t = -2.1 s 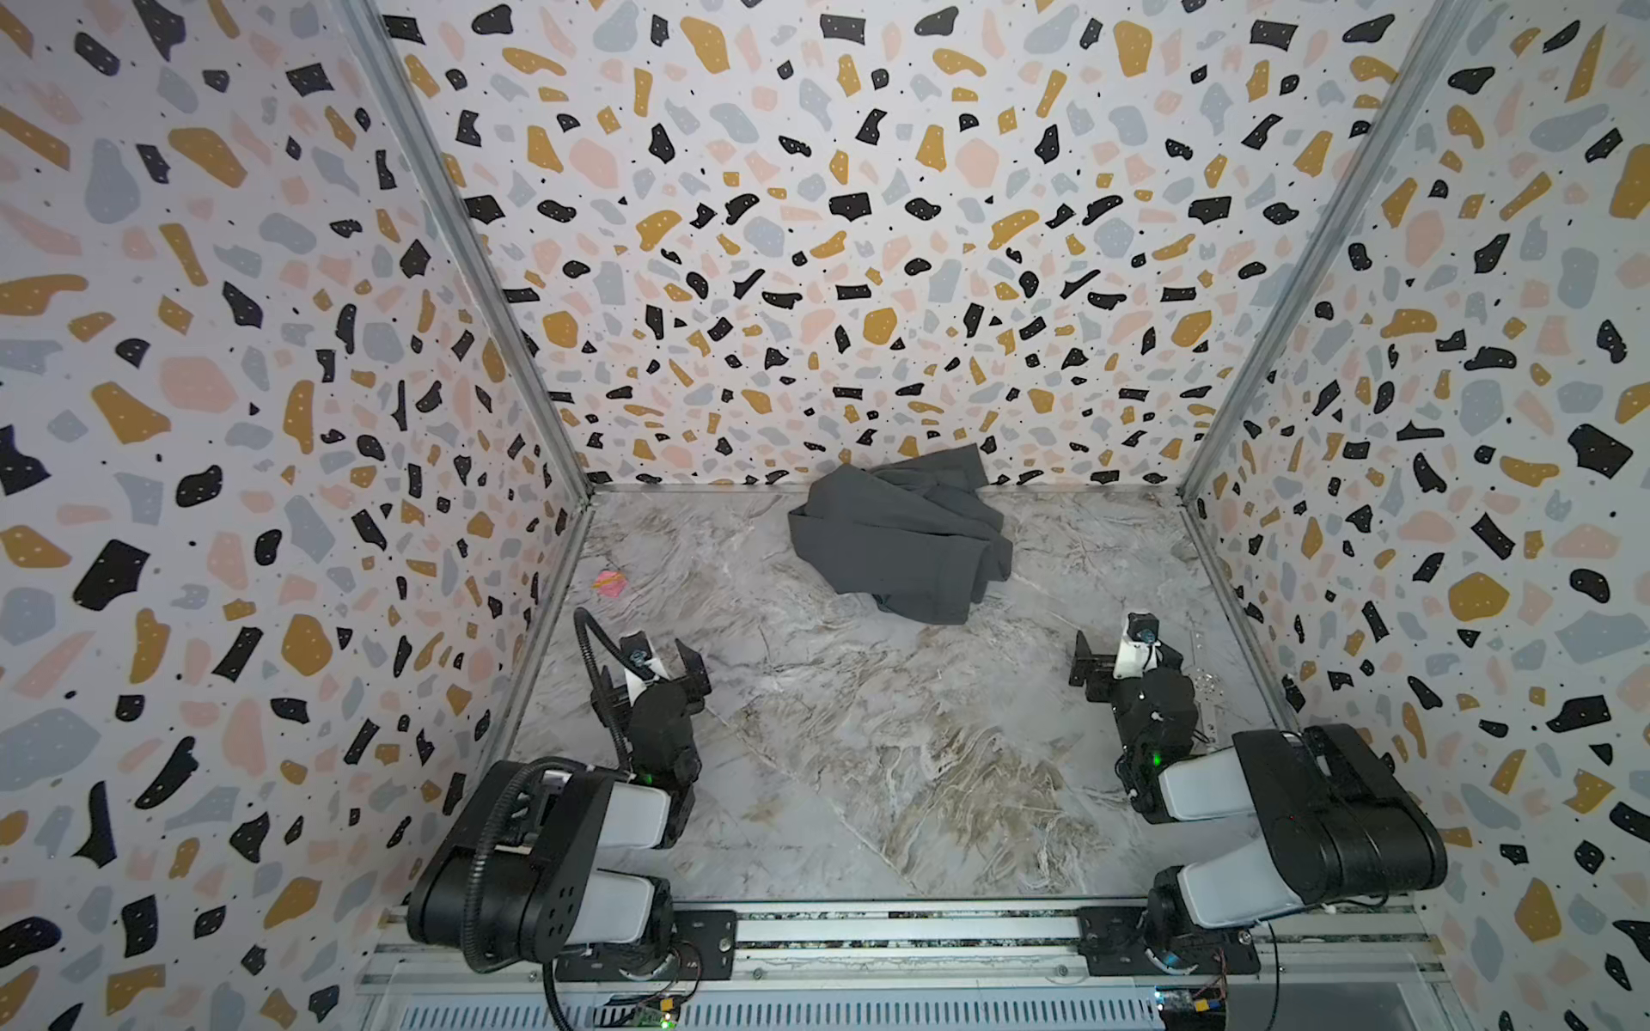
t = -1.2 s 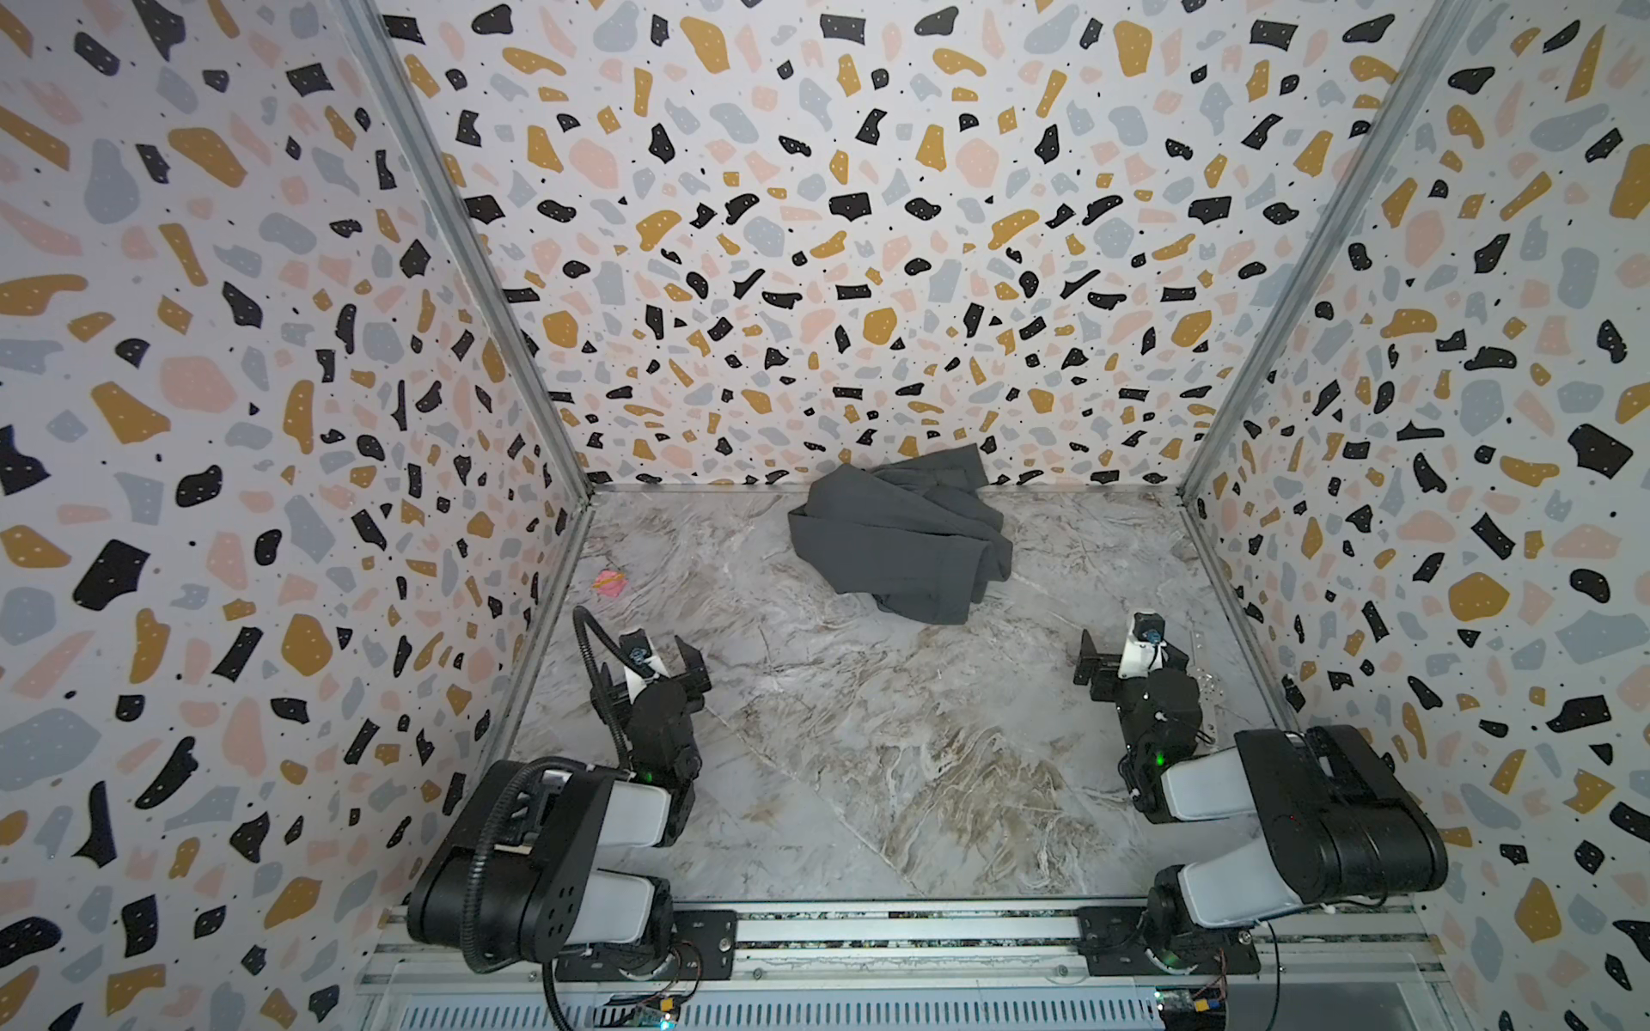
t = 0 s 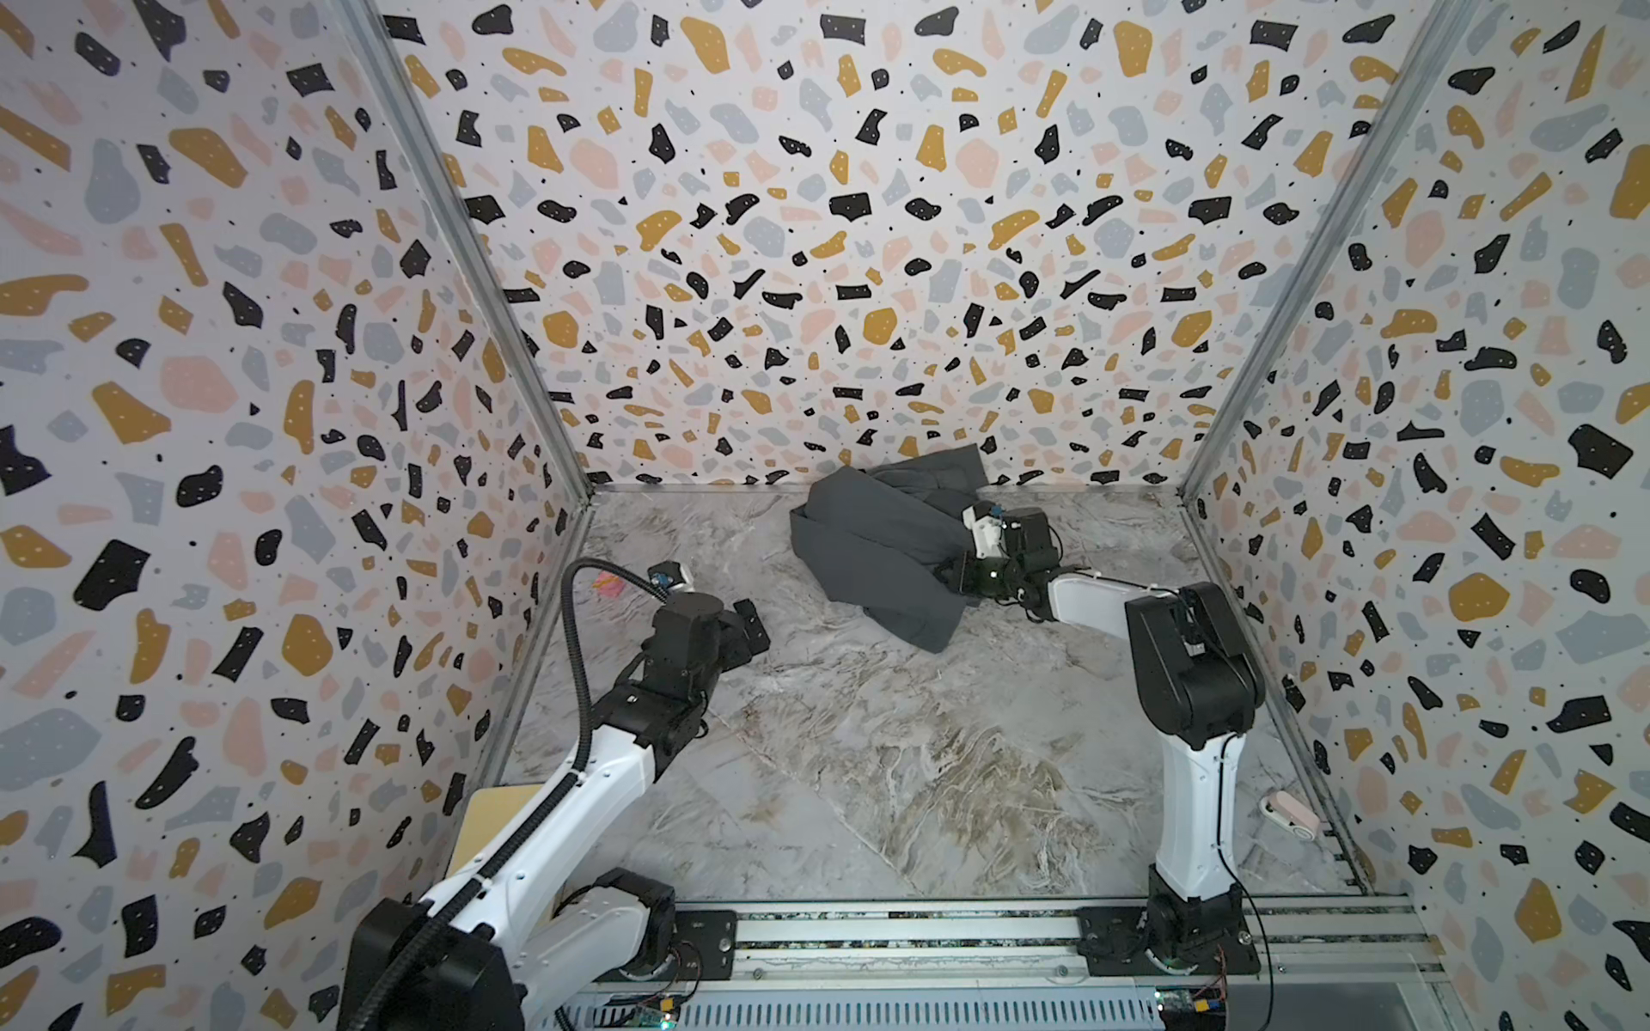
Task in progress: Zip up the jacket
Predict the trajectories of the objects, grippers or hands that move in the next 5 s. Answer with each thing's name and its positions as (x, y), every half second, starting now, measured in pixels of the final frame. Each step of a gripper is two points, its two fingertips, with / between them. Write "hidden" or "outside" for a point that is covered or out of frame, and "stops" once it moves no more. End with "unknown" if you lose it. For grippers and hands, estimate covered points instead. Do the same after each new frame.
dark grey jacket: (900, 541) (925, 610) (928, 660) (914, 675) (883, 708) (864, 729) (866, 724) (900, 647) (915, 642) (920, 647) (922, 671)
robot's left gripper: (690, 633)/(751, 608) (704, 655)/(764, 632) (780, 648)/(839, 636) (797, 645)/(856, 633) (733, 641)/(790, 621) (741, 669)/(800, 659) (778, 708)/(816, 705) (775, 614)/(776, 613) (740, 622)/(788, 606) (775, 686)/(825, 665) (828, 681)/(840, 675)
robot's right gripper: (932, 571)/(932, 571) (859, 774)/(888, 749) (988, 568)/(1029, 574) (910, 673)/(918, 673) (756, 791)/(786, 762) (921, 614)/(958, 613) (899, 659)/(919, 666) (1001, 579)/(1001, 579) (996, 687)/(1027, 693) (960, 544)/(991, 546) (976, 680)/(978, 680)

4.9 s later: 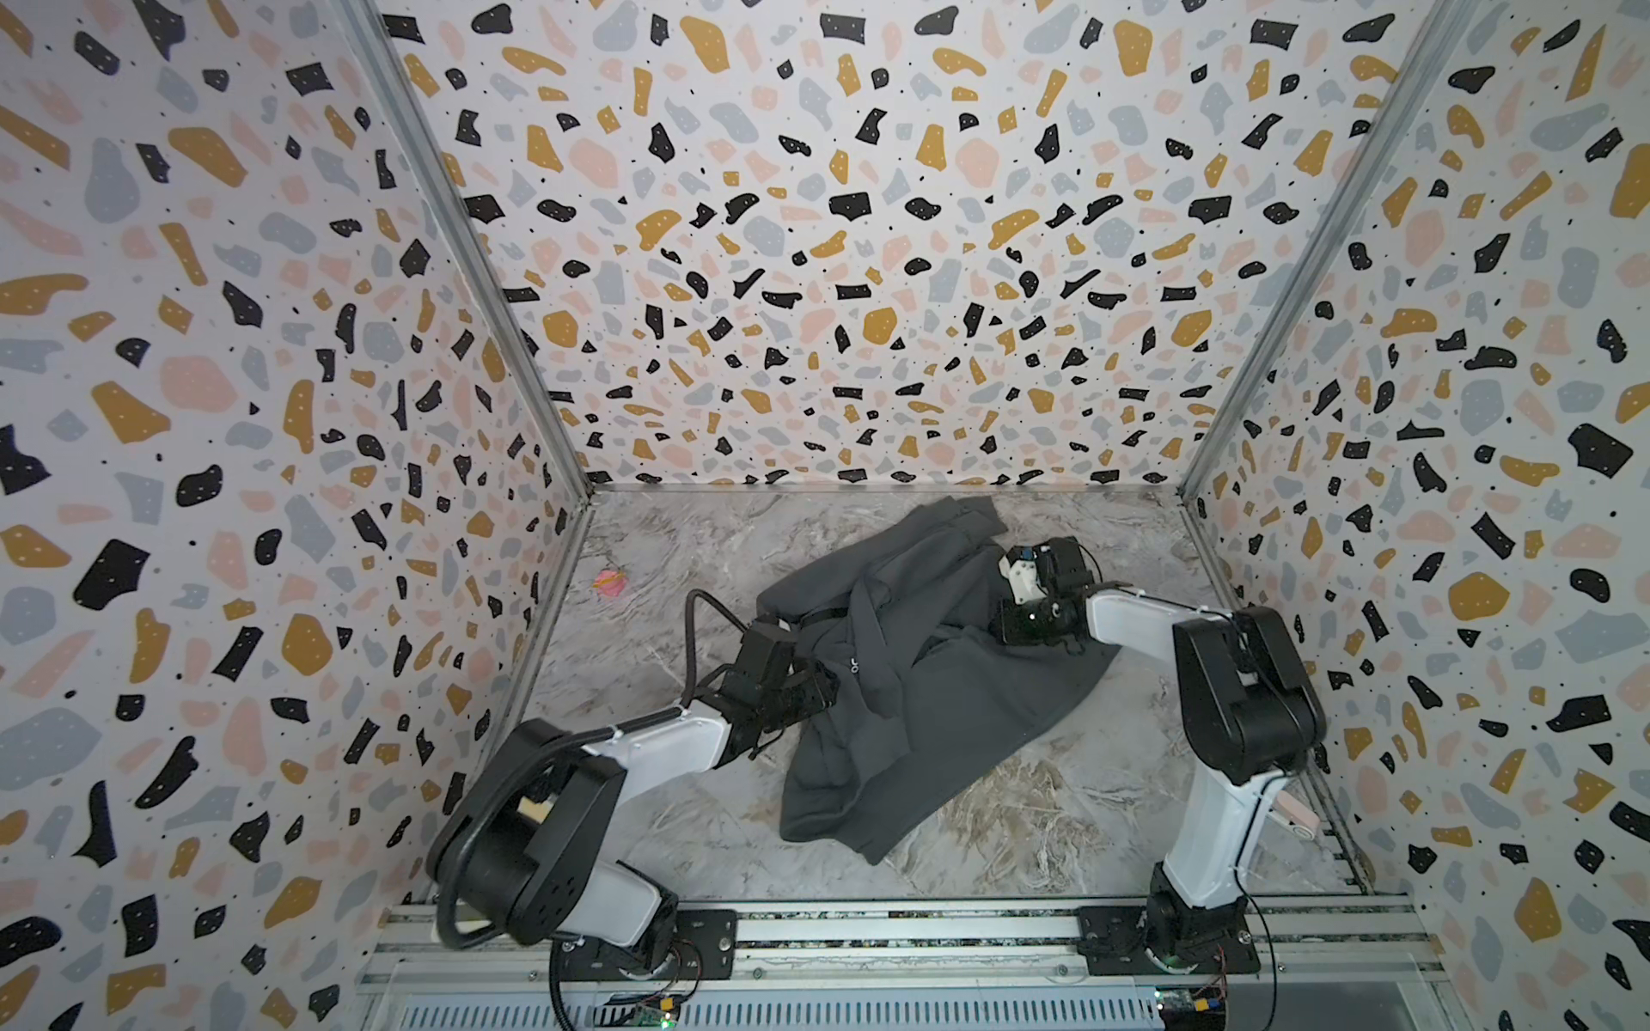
dark grey jacket: (920, 660) (925, 703) (922, 708) (919, 701) (912, 678) (907, 663) (905, 657) (905, 657) (907, 654) stops
robot's left gripper: (811, 695)/(837, 682) (838, 564)/(863, 558) (752, 625)/(807, 611) (783, 712)/(814, 701) (801, 613)/(834, 604) (711, 682)/(770, 659) (630, 675)/(684, 633) (613, 685)/(664, 639) (669, 715)/(714, 671) (757, 780)/(790, 741) (797, 769)/(824, 740)
robot's right gripper: (985, 629)/(989, 630) (908, 745)/(937, 737) (980, 590)/(1023, 592) (983, 674)/(999, 674) (957, 642)/(975, 644) (911, 657)/(949, 648) (780, 807)/(813, 769) (787, 870)/(809, 813) (817, 816)/(818, 815) (862, 790)/(862, 790) (841, 779)/(841, 779)

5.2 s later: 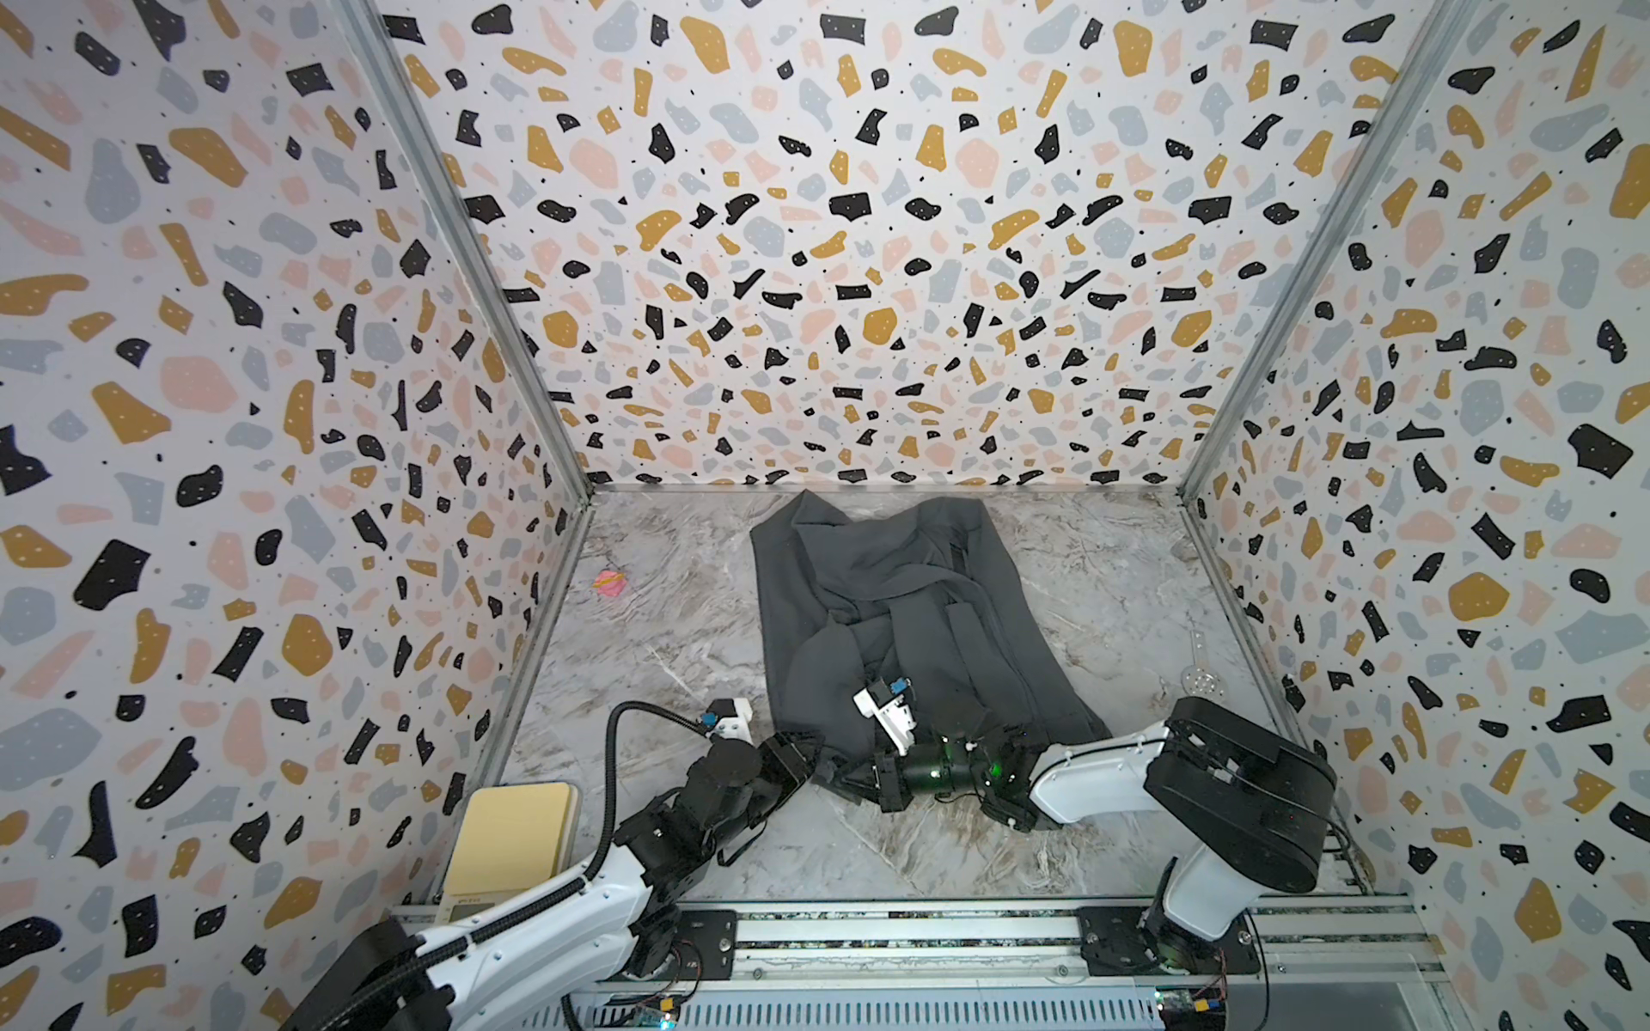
robot's left gripper: (808, 755)/(823, 738) (802, 699)/(804, 699) (762, 664)/(763, 664) (787, 620)/(788, 620) (840, 671)/(900, 692) (746, 702)/(803, 687) (653, 716)/(698, 675) (639, 736)/(691, 692) (689, 743)/(743, 707) (789, 740)/(836, 724) (836, 733)/(869, 726)
robot's right gripper: (832, 783)/(832, 782) (897, 706)/(929, 700) (1015, 706)/(1058, 719) (1019, 706)/(1062, 716) (1019, 707)/(1059, 715) (960, 703)/(997, 696) (787, 729)/(835, 691) (765, 732)/(795, 700) (861, 745)/(862, 745) (858, 689)/(859, 689) (843, 667)/(843, 667)

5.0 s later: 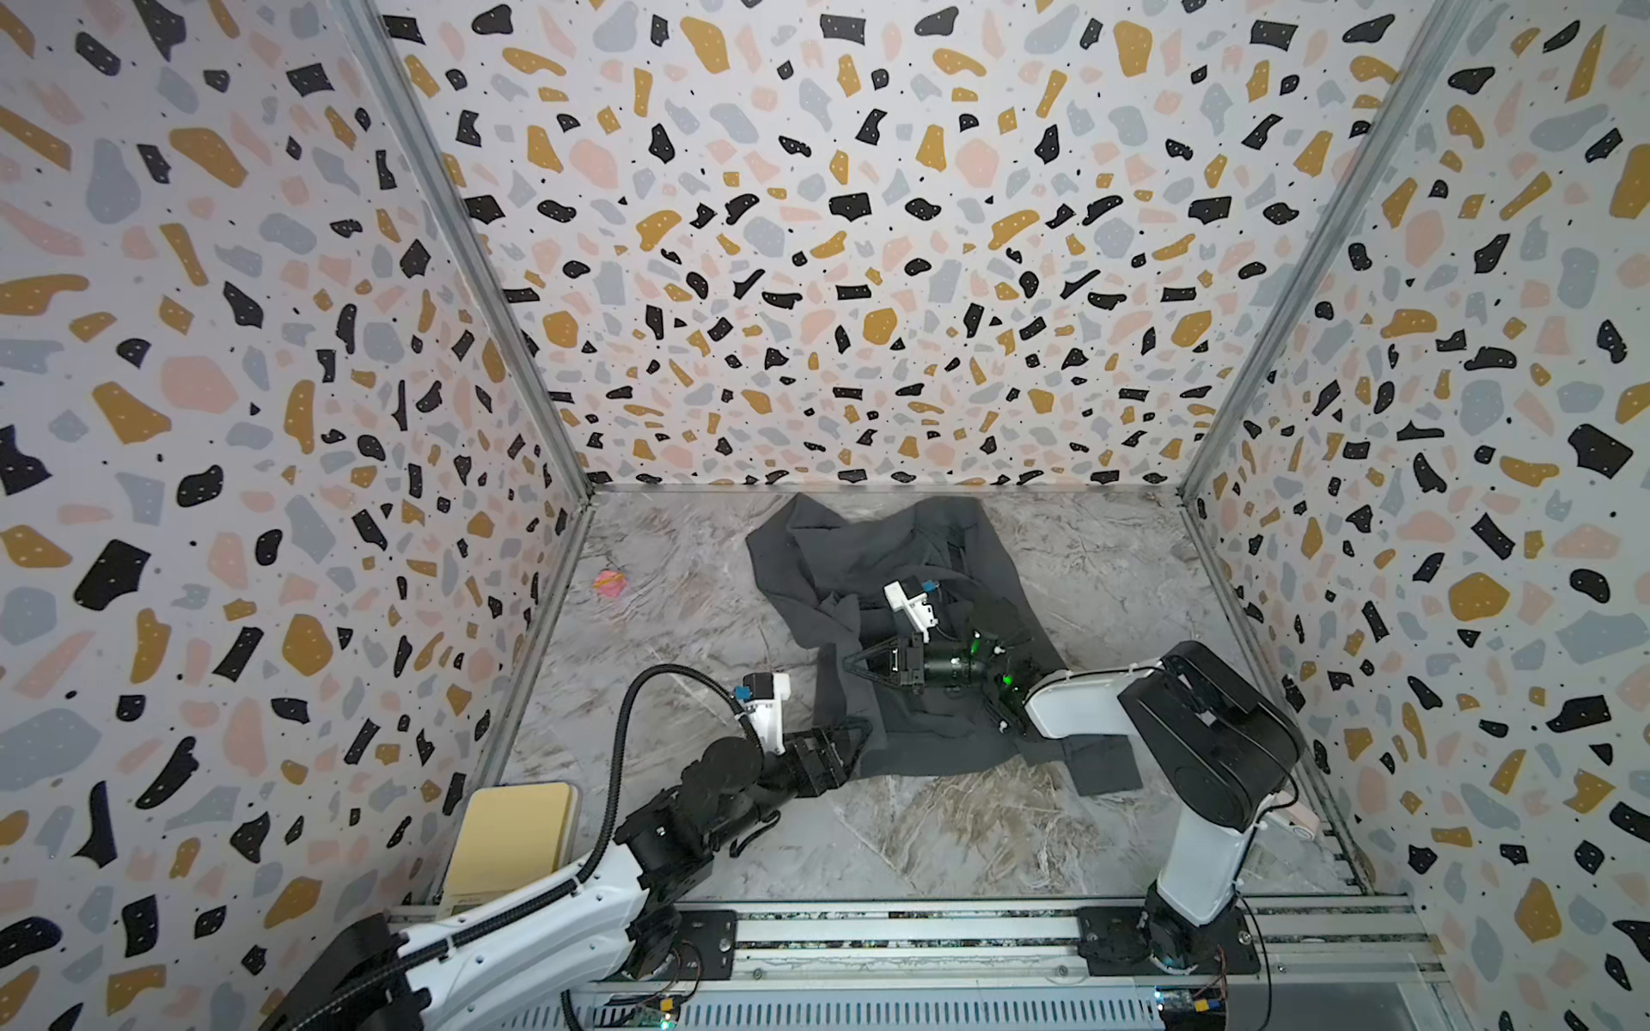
robot's left gripper: (834, 733)/(868, 725) (849, 732)/(871, 727) (853, 739)/(871, 734) (861, 743)/(872, 740) (860, 744)/(872, 741) (864, 748)/(864, 748) (863, 745)/(863, 745) (857, 741)/(858, 741) (850, 744)/(851, 744) (844, 745)/(845, 745) (834, 747)/(835, 747)
robot's right gripper: (844, 667)/(844, 667) (839, 671)/(839, 672) (839, 681)/(839, 681) (837, 682)/(837, 682) (838, 684)/(839, 684) (841, 688)/(842, 688) (952, 655)/(981, 658) (1018, 703)/(1048, 713) (1014, 712)/(1015, 712) (986, 691)/(986, 691) (892, 738)/(911, 734)

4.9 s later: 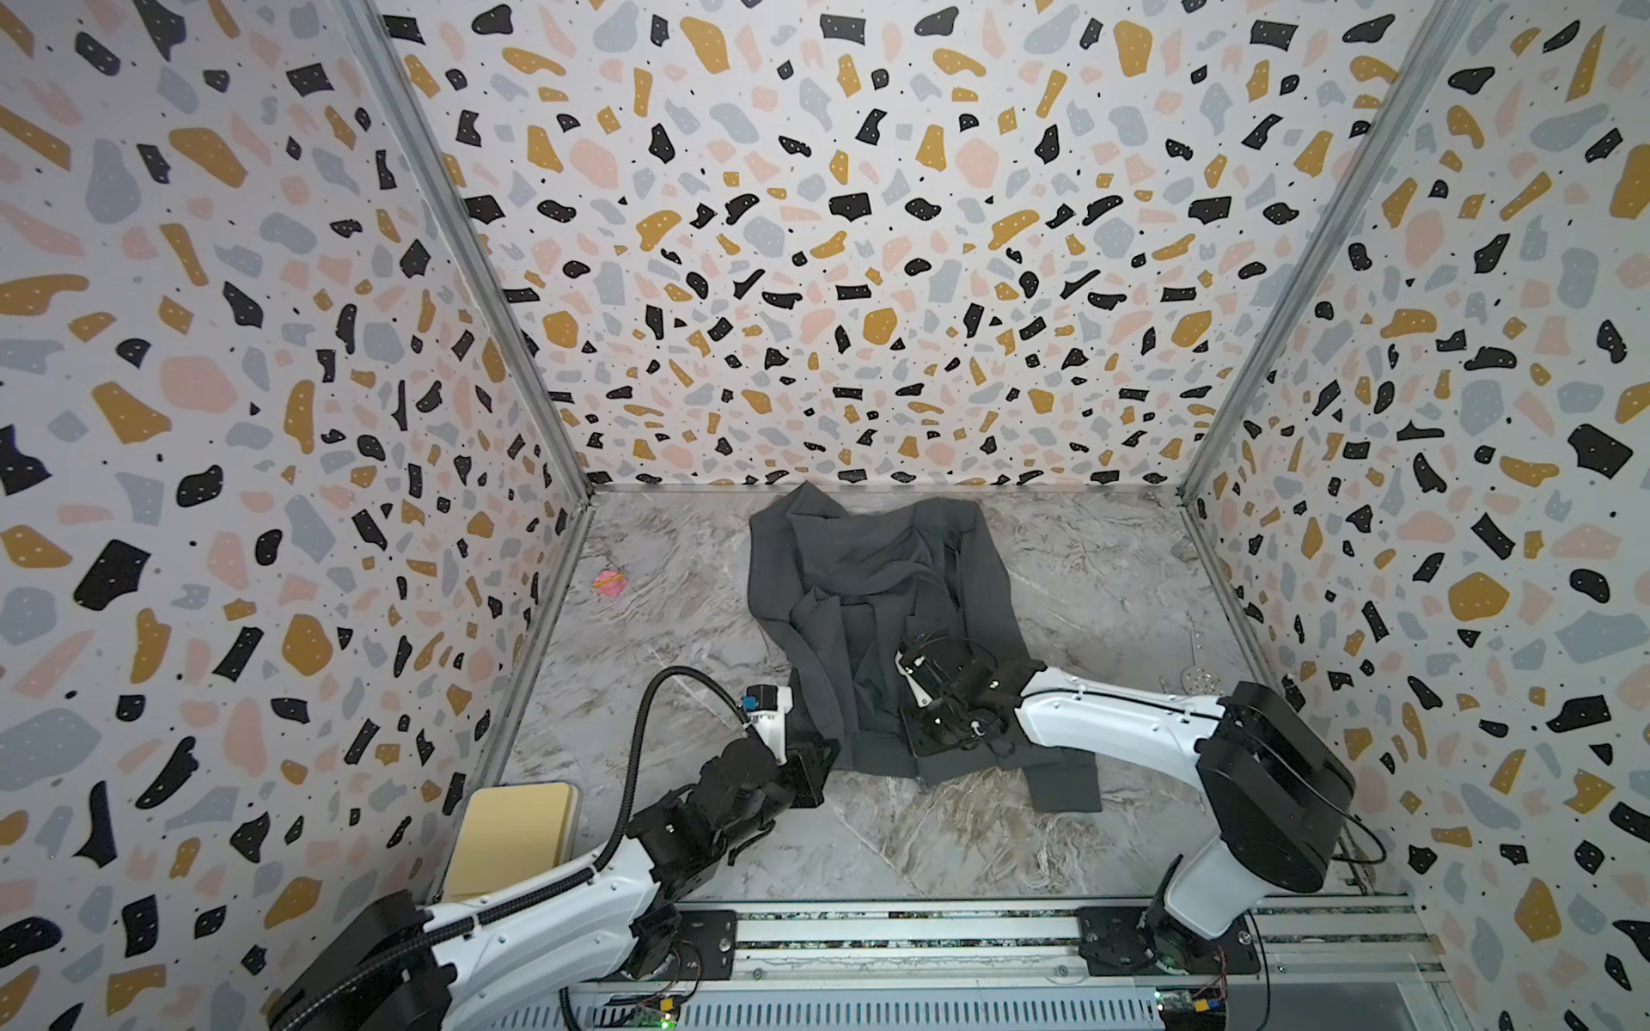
robot's left gripper: (836, 745)/(836, 745) (831, 752)/(832, 752) (831, 755)/(832, 755) (830, 757)/(831, 757) (836, 756)/(837, 756) (886, 753)/(887, 753) (950, 760)/(950, 760) (954, 761)/(955, 761) (954, 764)/(955, 764) (950, 764)/(951, 764) (910, 757)/(911, 757)
robot's right gripper: (901, 736)/(915, 733) (895, 704)/(922, 702) (928, 759)/(973, 756) (922, 764)/(958, 761) (945, 747)/(946, 746) (956, 754)/(958, 754) (961, 755)/(962, 755) (963, 756)/(973, 756) (953, 751)/(974, 750) (955, 759)/(957, 758) (953, 742)/(955, 742)

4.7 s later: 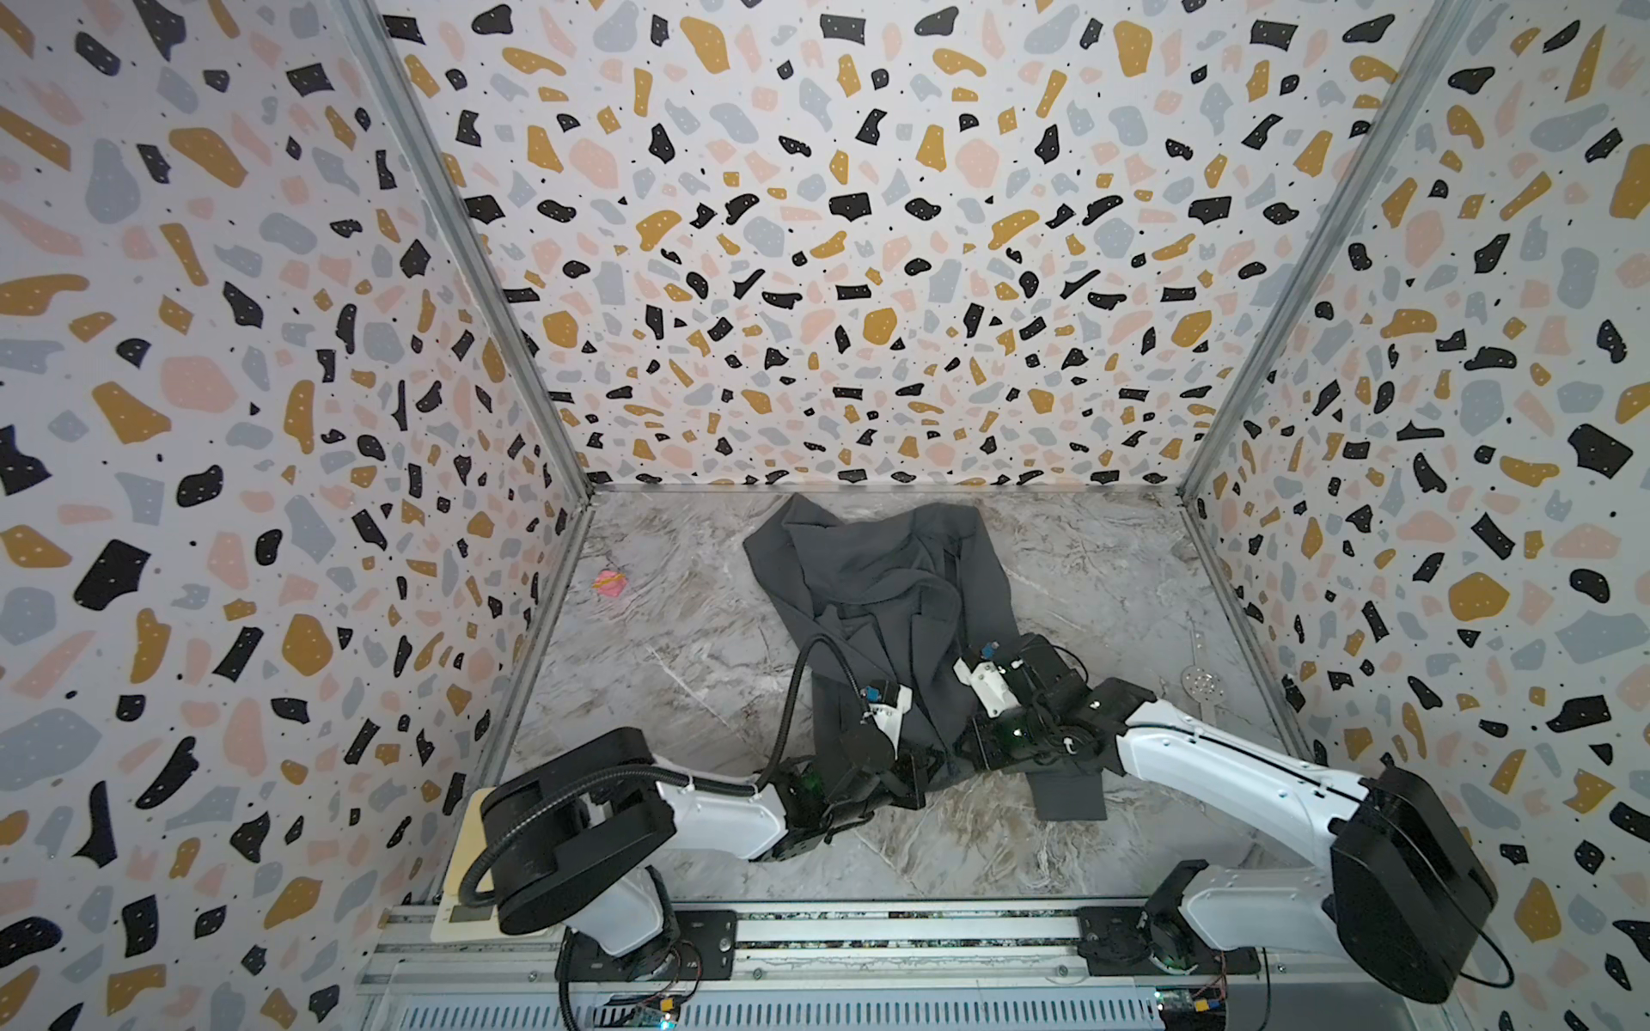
robot's left gripper: (941, 757)/(941, 757) (897, 746)/(898, 746) (871, 732)/(871, 732) (868, 721)/(868, 721) (884, 715)/(884, 715) stops
robot's right gripper: (955, 750)/(956, 750) (945, 721)/(946, 721) (927, 723)/(927, 723) (922, 711)/(922, 711) (914, 714)/(914, 714) stops

